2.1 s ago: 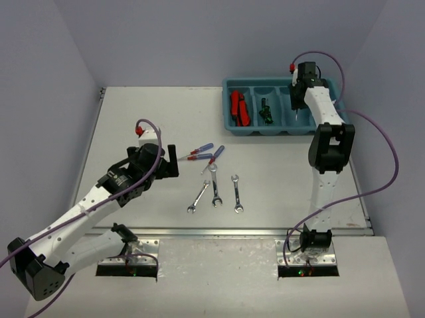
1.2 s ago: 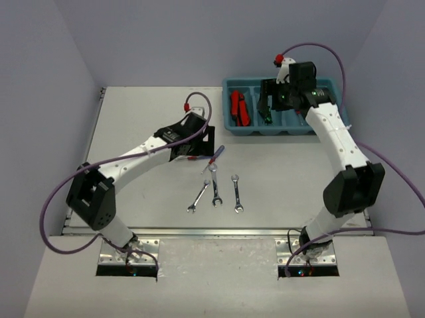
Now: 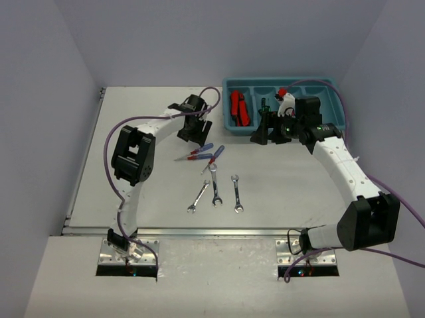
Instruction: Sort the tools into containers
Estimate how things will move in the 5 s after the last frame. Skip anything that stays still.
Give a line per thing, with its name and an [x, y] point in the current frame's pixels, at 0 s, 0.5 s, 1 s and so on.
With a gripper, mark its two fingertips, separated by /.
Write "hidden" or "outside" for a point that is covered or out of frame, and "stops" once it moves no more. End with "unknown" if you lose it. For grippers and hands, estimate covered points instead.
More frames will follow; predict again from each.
blue and red screwdriver: [196, 152] [196, 151] [195, 150] [187, 145] [192, 141] [202, 145] [237, 131] [288, 103] [291, 112] hidden hidden
robot's left gripper: [190, 140]/[201, 145] [195, 141]/[204, 144] [200, 146]/[206, 148] [189, 139]/[192, 140] [187, 137]/[189, 136] [206, 143]/[208, 142] [188, 130]/[208, 122] [172, 143]/[195, 144] [169, 148]/[193, 152] [186, 151]/[203, 157] [196, 158]/[201, 159]
robot's right gripper: [252, 138]/[267, 137] [251, 139]/[266, 137] [250, 139]/[265, 137] [248, 141]/[262, 139] [221, 154]/[230, 150] [203, 154]/[205, 154] [225, 142]/[225, 142] [290, 100]/[290, 100] [286, 103]/[303, 101] [250, 128]/[266, 126] [245, 138]/[259, 137]

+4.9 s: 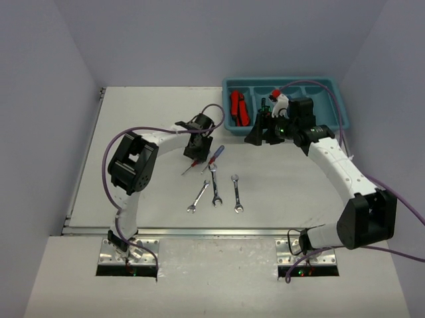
blue and red screwdriver: [197, 162] [185, 159] [198, 153] [223, 132] [297, 81] [293, 111] hidden hidden hidden [292, 113] [292, 113]
blue and red screwdriver: [212, 160] [212, 160] [212, 160] [212, 160] [212, 160] [212, 160] [212, 160] [214, 159] [211, 158] [203, 155] [213, 146]
robot's left gripper: [195, 158]/[202, 160] [185, 155]/[187, 155] [199, 148]/[201, 147] [181, 143]/[199, 136] [153, 158]/[176, 159] [153, 157]/[176, 159] [187, 164]/[208, 172] [214, 154]/[227, 160] [214, 151]/[217, 152] [200, 139]/[203, 139] [209, 137]/[212, 136]
robot's right gripper: [246, 139]/[260, 137] [224, 155]/[235, 153] [192, 164]/[195, 163] [205, 154]/[206, 153] [294, 93]/[295, 93] [288, 110]/[304, 108] [246, 129]/[266, 125] [260, 140]/[282, 137] [254, 142]/[275, 139] [225, 158]/[237, 154] [205, 147]/[206, 147]

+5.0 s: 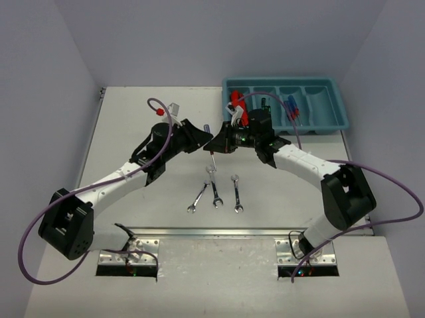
blue and red screwdriver: [211, 148] [244, 119] [293, 106] hidden [293, 112] [293, 112] [293, 112] [293, 112] [293, 112] [293, 112] hidden
small silver wrench: [237, 193] [237, 193] [237, 193] [237, 193] [237, 193] [237, 193] [237, 193] [237, 193] [238, 193] [245, 182] [280, 134]
robot's left gripper: [210, 137]/[212, 136] [176, 124]/[198, 118] [154, 154]/[178, 157] [148, 159]/[172, 161] stops
robot's right gripper: [206, 147]/[206, 147] [250, 116]/[253, 116] [295, 100]/[302, 98] [272, 109]/[294, 108] [229, 176]/[246, 171] [231, 195]/[239, 193] [234, 196]/[240, 194] [236, 194]/[241, 193] [238, 193]/[239, 193] [245, 182]/[245, 182] [274, 137]/[275, 137]

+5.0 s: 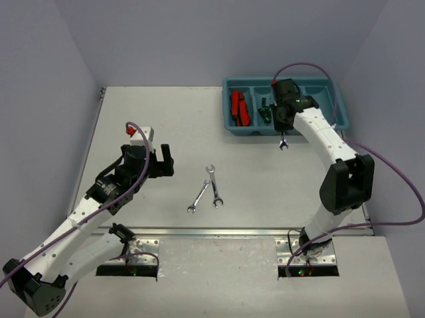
small silver wrench: [282, 131] [308, 105] [319, 98] [319, 102] hidden [317, 116] stops
large silver wrench: [214, 186] [214, 186] [214, 186] [214, 186] [214, 186] [214, 186] [214, 186] [214, 186] [214, 186] [215, 185] [235, 165]
robot's left gripper: [147, 159]/[172, 160] [149, 159]/[174, 162] [151, 160]/[176, 163] [151, 160]/[176, 163] [151, 160]/[175, 163] [139, 160]/[164, 158] [137, 161]/[162, 158] [140, 161]/[165, 159] stops
robot's right gripper: [282, 129]/[283, 129] [313, 101]/[313, 101] [323, 91]/[323, 91] [320, 96]/[320, 96] [316, 105]/[328, 101] [245, 104]/[269, 100] [206, 183]/[225, 176] [212, 195]/[223, 191] [212, 183]/[218, 181] [215, 182]/[215, 182] [236, 158]/[236, 158]

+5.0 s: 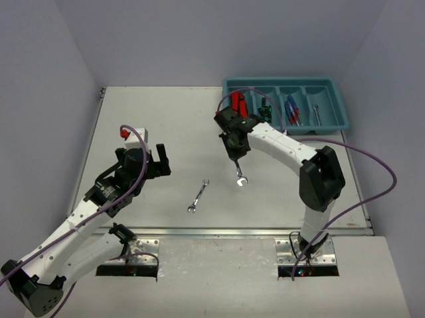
large silver wrench: [236, 164] [294, 111] [318, 91] [319, 94] [317, 109] stops
small silver wrench: [199, 196] [199, 196] [199, 196] [199, 196] [199, 196] [199, 196] [199, 196] [199, 196] [201, 193] [207, 186] [212, 178]
robot's left gripper: [141, 161]/[167, 160] [141, 160]/[167, 159] [145, 160]/[170, 160] [146, 160]/[171, 160] [146, 160]/[171, 161] [146, 160]/[171, 160] [141, 159]/[166, 159] [132, 159]/[157, 155] stops
robot's right gripper: [236, 158]/[236, 157] [312, 93]/[313, 92] [318, 87]/[318, 87] [320, 93]/[321, 92] [312, 98]/[325, 94] [240, 110]/[263, 107] [208, 168]/[230, 173] [184, 186]/[204, 191] [194, 193]/[206, 197] [201, 194]/[201, 194] [229, 157]/[229, 157]

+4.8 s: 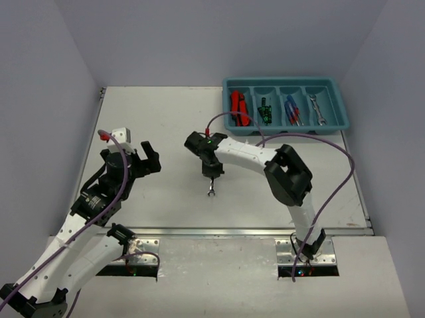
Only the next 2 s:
small silver wrench: [212, 178] hidden [317, 90] [315, 101] [316, 108]
robot's right gripper: [214, 176]/[214, 176] [276, 111]/[276, 111] [316, 85]/[316, 85] [316, 91]/[328, 84] [287, 97]/[309, 88]

